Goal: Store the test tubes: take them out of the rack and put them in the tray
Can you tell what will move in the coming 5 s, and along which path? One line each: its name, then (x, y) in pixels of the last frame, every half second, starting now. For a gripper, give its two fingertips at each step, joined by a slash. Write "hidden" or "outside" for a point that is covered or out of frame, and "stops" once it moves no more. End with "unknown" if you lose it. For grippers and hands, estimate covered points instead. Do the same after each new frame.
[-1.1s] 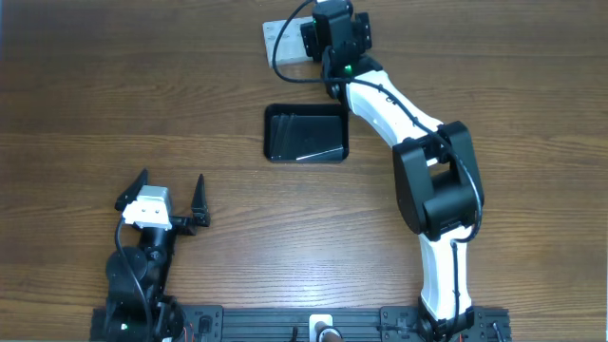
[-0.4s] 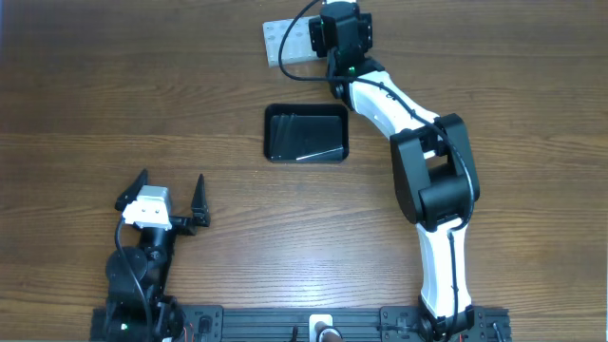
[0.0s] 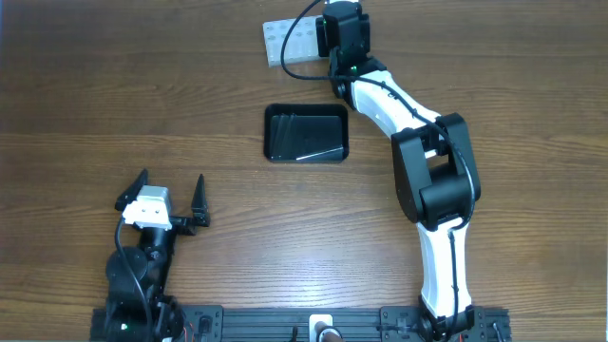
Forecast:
clear test tube: hidden hidden hidden hidden hidden (325, 97) (318, 119) (313, 133) (313, 134) (315, 124) (315, 124)
robot's right gripper: (330, 17)/(355, 14) (334, 17)/(345, 16) (337, 16)/(340, 16) (338, 16)/(340, 15) outside (339, 35)/(342, 35) (314, 103)/(316, 103) (307, 118)/(319, 118) (310, 96)/(327, 94) (428, 42)/(475, 42) (432, 131)/(490, 133)

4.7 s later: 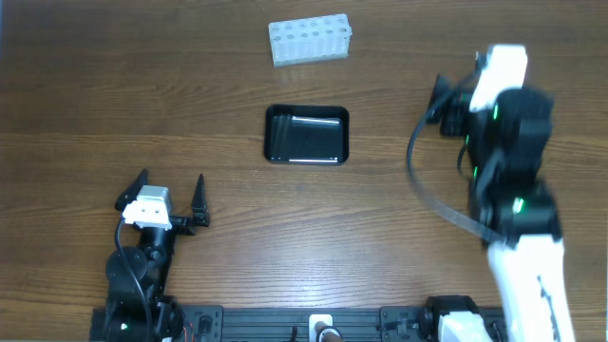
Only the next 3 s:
robot's right gripper: (440, 79)/(500, 80) (427, 152)/(481, 155) (425, 173)/(477, 176) stops

